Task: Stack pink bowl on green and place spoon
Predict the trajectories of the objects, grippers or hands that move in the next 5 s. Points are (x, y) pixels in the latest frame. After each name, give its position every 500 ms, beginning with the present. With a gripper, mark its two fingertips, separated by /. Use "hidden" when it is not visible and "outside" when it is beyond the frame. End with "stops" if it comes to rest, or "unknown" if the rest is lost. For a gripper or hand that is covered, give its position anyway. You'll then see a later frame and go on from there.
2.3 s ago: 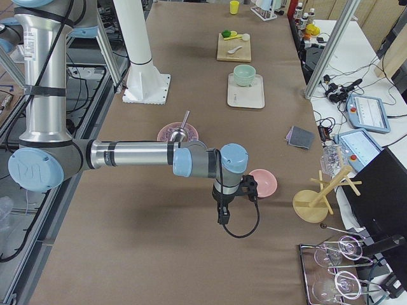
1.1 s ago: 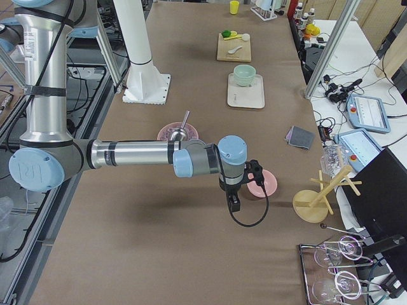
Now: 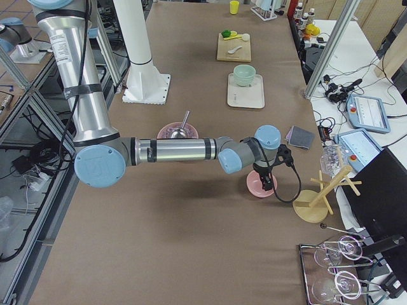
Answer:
small pink bowl: (262, 183) (262, 183) (262, 183) (262, 183) (262, 179) (261, 174) (265, 151) (262, 120) (255, 90) (249, 66) (247, 68)
robot's right gripper: (257, 170)/(265, 188) (259, 176)/(263, 192) (258, 187)/(260, 200) (258, 190)/(260, 201) (257, 191)/(259, 200) (260, 191)/(260, 192) (270, 161)/(270, 162) (269, 118)/(269, 118) (256, 85)/(256, 85) (246, 70)/(246, 70) (244, 71)/(243, 71)

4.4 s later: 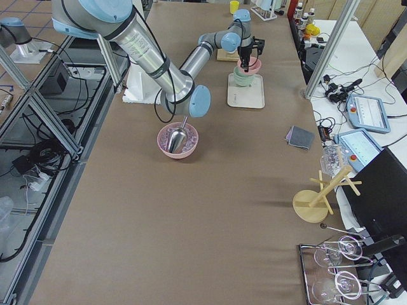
robot's left gripper: outside outside outside outside outside outside outside outside outside outside/(244, 4) (241, 22)/(245, 27)
robot's right gripper: (247, 72)/(247, 72) (244, 70)/(244, 71) (243, 74)/(243, 74) (242, 75)/(242, 75) (241, 76)/(241, 76) (242, 76)/(242, 76) (242, 77)/(242, 77) (243, 76)/(242, 79) (246, 74)/(244, 83) (258, 91)/(259, 101) (271, 117)/(275, 131)

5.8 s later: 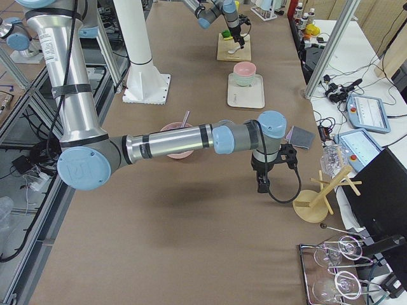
white spoon: (235, 50) (235, 50) (234, 50) (233, 49) (238, 49) (241, 51) (242, 57) (242, 62) (243, 67) stops
robot's left gripper: (234, 44)/(240, 50) (235, 47)/(240, 52) (236, 49)/(238, 51) (236, 49)/(238, 50) (240, 48)/(241, 49) (249, 49)/(251, 50) (256, 55)/(258, 56) (251, 62)/(253, 63) (248, 66)/(249, 67) (245, 64)/(250, 67) (244, 53)/(249, 60)
robot's right gripper: (256, 171)/(260, 191) (255, 175)/(259, 196) (254, 176)/(259, 196) (254, 176)/(258, 197) (249, 186)/(253, 206) (233, 199)/(236, 220) (227, 201)/(229, 222) stops

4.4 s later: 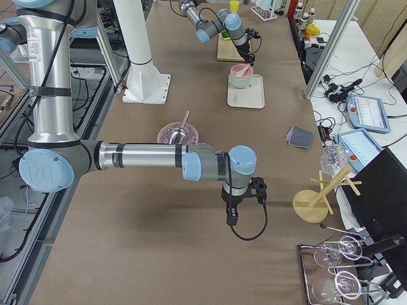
robot's left gripper: (247, 65)/(249, 67) (244, 56)/(250, 63) (246, 31)/(247, 38) (245, 4)/(242, 12) outside/(226, 1) outside outside stops

